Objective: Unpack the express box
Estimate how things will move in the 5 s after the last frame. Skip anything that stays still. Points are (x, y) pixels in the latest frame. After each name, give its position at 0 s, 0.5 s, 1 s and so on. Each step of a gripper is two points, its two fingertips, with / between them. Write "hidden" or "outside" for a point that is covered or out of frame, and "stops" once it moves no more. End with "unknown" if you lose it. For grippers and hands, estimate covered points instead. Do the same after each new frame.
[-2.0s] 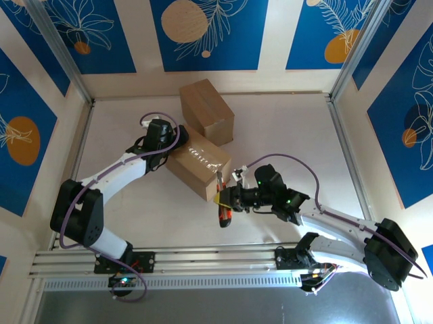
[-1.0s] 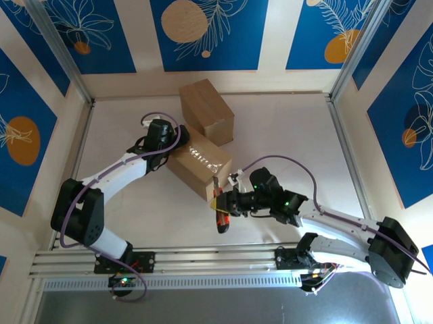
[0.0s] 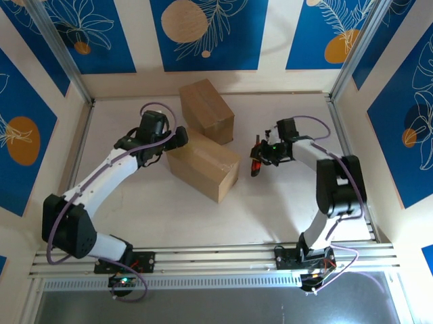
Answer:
cardboard box with shiny tape: (203, 165) (203, 165) (203, 165) (203, 164) (204, 162) (194, 168) (192, 171) (192, 170) (190, 168) stops
red and black utility knife: (256, 157) (251, 164) stops
robot's left gripper: (159, 142)/(182, 135) (155, 140)/(179, 135) (150, 146)/(174, 141) (144, 184)/(167, 177) (155, 180)/(175, 172) (151, 168)/(172, 160) (148, 159)/(170, 152) (149, 170)/(170, 161) (152, 163)/(174, 155) (161, 163)/(186, 163) (165, 168)/(192, 172)
robot's right gripper: (251, 157)/(253, 158) (246, 164)/(249, 165) (244, 163)/(252, 168) (240, 151)/(262, 159) (211, 145)/(231, 148) (200, 166)/(220, 170) (199, 163)/(218, 170) (199, 162)/(217, 170) (199, 160)/(211, 166) stops

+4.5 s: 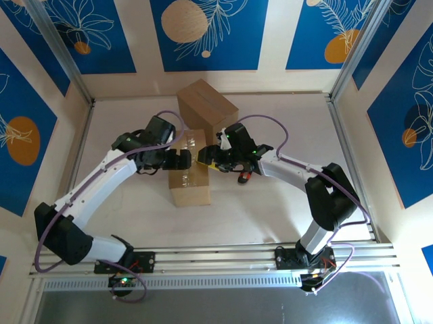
cardboard box with shiny tape: (189, 167) (189, 167) (188, 167) (188, 167) (187, 166) (183, 165) (181, 164) stops
robot's left gripper: (161, 163)/(186, 163) (165, 168)/(192, 172) (163, 165)/(190, 168) (160, 165)/(186, 168) (166, 166)/(185, 168) (173, 163)/(177, 164) (167, 157)/(168, 157) (158, 154)/(158, 154) (146, 160)/(162, 162) (157, 140)/(173, 143) (162, 142)/(164, 142)

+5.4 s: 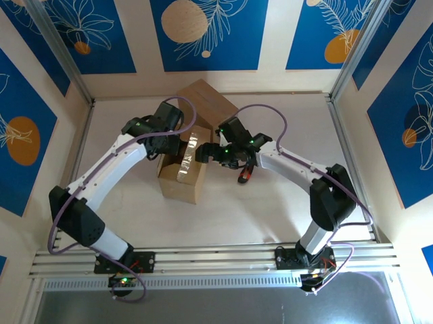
cardboard box with shiny tape: (185, 163) (185, 167) (189, 171) (192, 171) (190, 171) (199, 168) (208, 164) (215, 161) (210, 156) (204, 152) (202, 151)
brown plush lion: (183, 160) (184, 165) (189, 167) (191, 167) (191, 167) (199, 165) (207, 163) (213, 161) (209, 158) (205, 154) (203, 153)
robot's left gripper: (165, 144)/(166, 144) (164, 152)/(165, 152) (168, 156)/(168, 156) (170, 157)/(170, 157) (170, 157)/(170, 157) (167, 153)/(181, 152) (178, 119)/(192, 130) (195, 135)/(204, 147) (189, 147)/(199, 162) (182, 137)/(194, 150) (177, 123)/(190, 137)
robot's right gripper: (198, 159)/(219, 163) (197, 156)/(224, 153) (187, 155)/(213, 152) (192, 156)/(214, 151) (205, 150)/(220, 146) (219, 155)/(220, 154) (219, 138)/(220, 137) (221, 134)/(221, 133) (218, 130)/(218, 130) (214, 129)/(215, 129) (213, 129)/(214, 129)

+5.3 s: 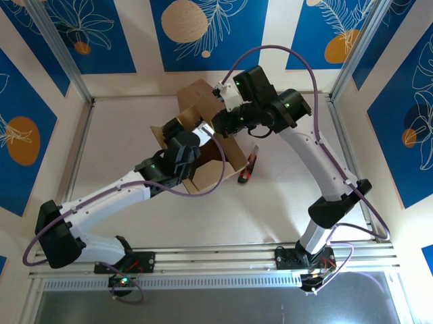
cardboard box with shiny tape: (201, 150) (199, 159) (200, 159) (199, 160) (198, 162) (197, 164) (200, 169) (203, 175) (206, 176) (206, 178) (201, 179)
brown plush lion: (202, 153) (199, 161) (199, 161) (199, 162) (198, 164) (197, 166) (199, 169) (201, 172) (204, 173) (204, 175) (199, 176)
robot's left gripper: (177, 120)/(188, 131) (168, 120)/(190, 139) (168, 117)/(189, 135) (166, 117)/(186, 133) (169, 123)/(178, 130) (172, 129)/(173, 130) (173, 135)/(174, 136) (183, 142)/(183, 143) (181, 144)/(182, 145) stops
robot's right gripper: (213, 127)/(213, 126) (209, 135)/(209, 135) (211, 135)/(211, 135) (210, 134)/(210, 134) (208, 137)/(209, 137) (208, 141)/(209, 141) (209, 154)/(224, 146) (218, 178)/(228, 164) (204, 176)/(204, 176) (203, 178)/(203, 178) (186, 180)/(198, 167)

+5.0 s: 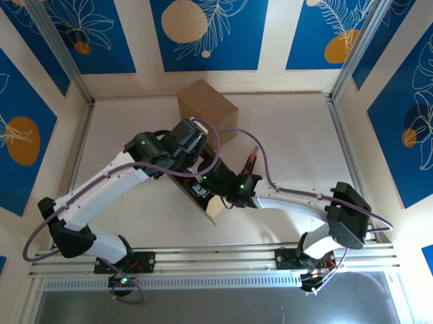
cardboard box with shiny tape: (202, 179) (195, 174) (197, 174) (189, 165) (170, 154) (151, 142) (148, 122) (146, 112) stops
sealed brown cardboard box: (208, 114) (208, 114) (208, 114) (208, 114) (208, 114) (208, 114) (208, 114) (208, 114) (208, 114) (207, 118) (205, 131)
brown plush lion: (200, 176) (194, 173) (193, 175) (201, 167) (250, 151) (304, 139) (301, 154) stops
robot's left gripper: (182, 147)/(183, 148) (177, 147)/(178, 147) (175, 147)/(176, 148) (163, 145)/(164, 145) (146, 148)/(146, 148) (115, 146)/(116, 145) (115, 123)/(115, 123) (101, 114)/(123, 103) (116, 101)/(141, 92) (184, 118)/(205, 114) (191, 115)/(211, 109)
robot's right gripper: (188, 180)/(198, 168) (178, 172)/(191, 162) (186, 172)/(187, 172) (203, 172)/(204, 171) (255, 104)/(257, 104) (306, 134)/(307, 134) (301, 148)/(302, 148) (291, 140)/(313, 147) (239, 100)/(259, 100) (220, 93)/(236, 95) (215, 105)/(226, 109)

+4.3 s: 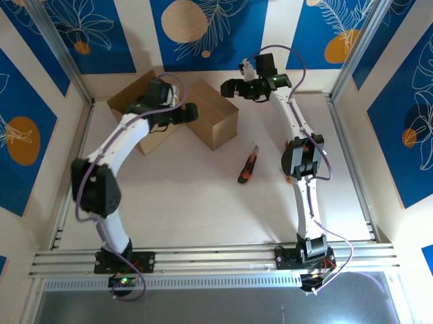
sealed brown cardboard box: (208, 114) (206, 127) (204, 139) (202, 151) (200, 159) (200, 161) stops
robot's left gripper: (173, 118)/(195, 114) (189, 112)/(209, 107) (191, 124)/(211, 119) (182, 156)/(203, 151) (170, 140)/(196, 139) (184, 112)/(205, 114) (185, 121)/(205, 125) (174, 131)/(195, 134) (176, 131)/(197, 133) (173, 128)/(195, 130) (169, 128)/(192, 130)
robot's right gripper: (222, 92)/(239, 93) (217, 100)/(229, 103) (214, 118)/(226, 121) (207, 149)/(221, 152) (213, 149)/(234, 154) (216, 181)/(234, 194) (197, 161)/(213, 177) (204, 157)/(220, 172) (228, 161)/(248, 174) (245, 157)/(266, 167) (236, 168)/(254, 174)

